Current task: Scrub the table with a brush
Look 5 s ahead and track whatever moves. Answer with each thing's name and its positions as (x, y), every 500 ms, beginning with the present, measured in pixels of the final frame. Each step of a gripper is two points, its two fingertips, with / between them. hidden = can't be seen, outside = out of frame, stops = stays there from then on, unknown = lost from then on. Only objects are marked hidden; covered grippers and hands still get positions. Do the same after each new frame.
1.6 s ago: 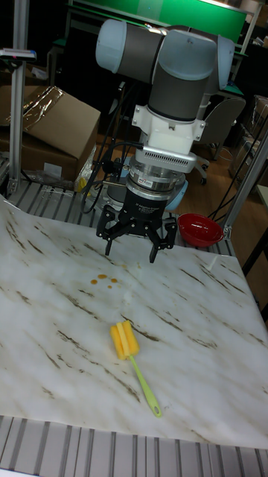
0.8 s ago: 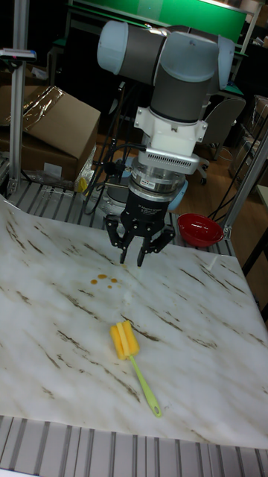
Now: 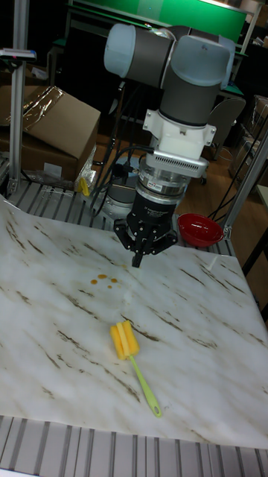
black two-finger gripper: (134, 267)/(137, 267) (140, 275)/(144, 275) (147, 283)/(150, 284) (149, 287)/(153, 287) (149, 294)/(157, 294) (146, 313)/(162, 313) (141, 339)/(161, 338) (131, 341)/(154, 339) (129, 353)/(152, 350) (132, 370)/(157, 366) (133, 375)/(158, 371)

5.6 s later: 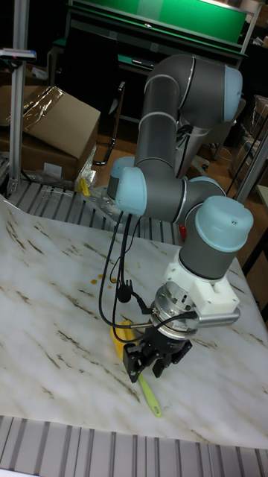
yellow sponge brush with green handle: (135, 364) (135, 364) (135, 364) (135, 364) (135, 363) (136, 363) (136, 362) (138, 357) (140, 348) (142, 344) (143, 340)
black two-finger gripper: (134, 382)/(157, 377) (134, 384)/(157, 379) (135, 384)/(156, 379) (136, 383)/(155, 378) (138, 382)/(153, 378) (138, 383)/(151, 379) (139, 383)/(149, 380) (140, 379)/(148, 376) (141, 368)/(150, 367) (143, 363)/(151, 362) (144, 358)/(153, 357)

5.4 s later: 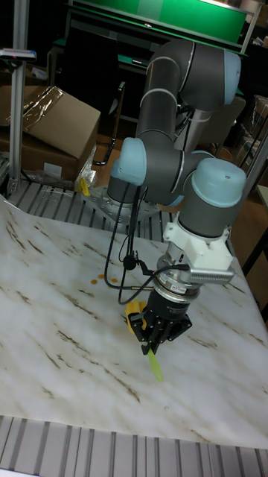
yellow sponge brush with green handle: (144, 337) (149, 349) (154, 362) (157, 365) (158, 363) (159, 360) (161, 362) (164, 367) (164, 363) (158, 344) (148, 320)
black two-finger gripper: (146, 354)/(154, 353) (151, 367)/(160, 367) (156, 381)/(165, 380) (159, 384)/(168, 384) (160, 382)/(169, 382) (161, 379)/(170, 379) (163, 381)/(172, 381) (166, 386)/(175, 386) (166, 382)/(175, 382) (159, 361)/(168, 361) (148, 335)/(157, 335)

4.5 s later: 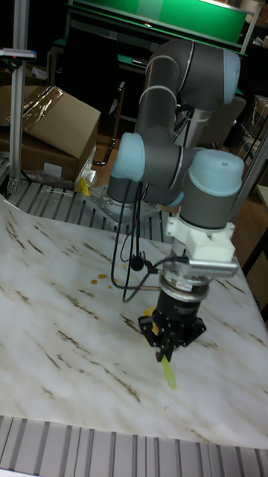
yellow sponge brush with green handle: (158, 344) (148, 320) (138, 307) (135, 300) (133, 288) (125, 276) (128, 281) (130, 285) (130, 288) (124, 289) (115, 289)
black two-finger gripper: (159, 361)/(168, 361) (148, 335)/(157, 335) (138, 321)/(146, 321) (135, 315)/(143, 315) (132, 303)/(140, 303) (124, 290)/(131, 290) (127, 294)/(135, 295) (129, 298)/(137, 298) (130, 301)/(137, 301) (124, 302)/(131, 302) (116, 301)/(123, 302)

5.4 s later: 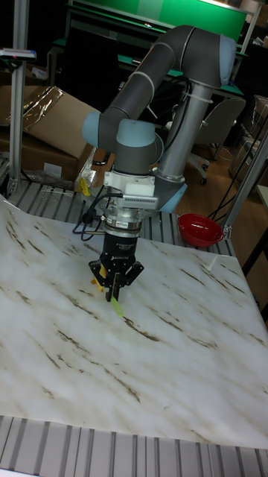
yellow sponge brush with green handle: (108, 288) (101, 287) (94, 286) (90, 286) (85, 286) (82, 287) (87, 294) (96, 295) (111, 295) (115, 291) (102, 280)
black two-finger gripper: (109, 301)/(116, 301) (102, 300)/(109, 301) (95, 300)/(102, 300) (91, 299)/(98, 300) (87, 299)/(94, 300) (84, 301)/(91, 301) (88, 308)/(96, 308) (98, 309)/(105, 309) (111, 309)/(119, 309) (114, 304)/(122, 305) (102, 293)/(109, 294)

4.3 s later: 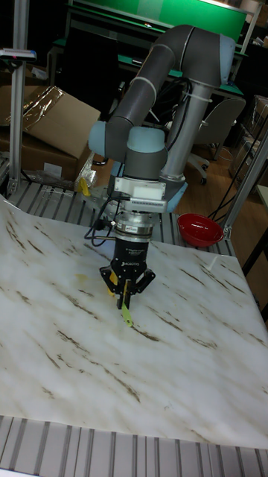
yellow sponge brush with green handle: (121, 295) (107, 284) (94, 273) (96, 269) (114, 269) (127, 267) (138, 265) (147, 265) (152, 268) (147, 268) (143, 269)
black two-finger gripper: (119, 309)/(127, 309) (107, 298)/(114, 298) (94, 287)/(101, 287) (96, 282)/(103, 283) (113, 282)/(120, 283) (125, 280)/(132, 281) (136, 278)/(143, 279) (145, 277)/(152, 278) (149, 279)/(156, 280) (145, 281)/(152, 281) (141, 282)/(148, 283)

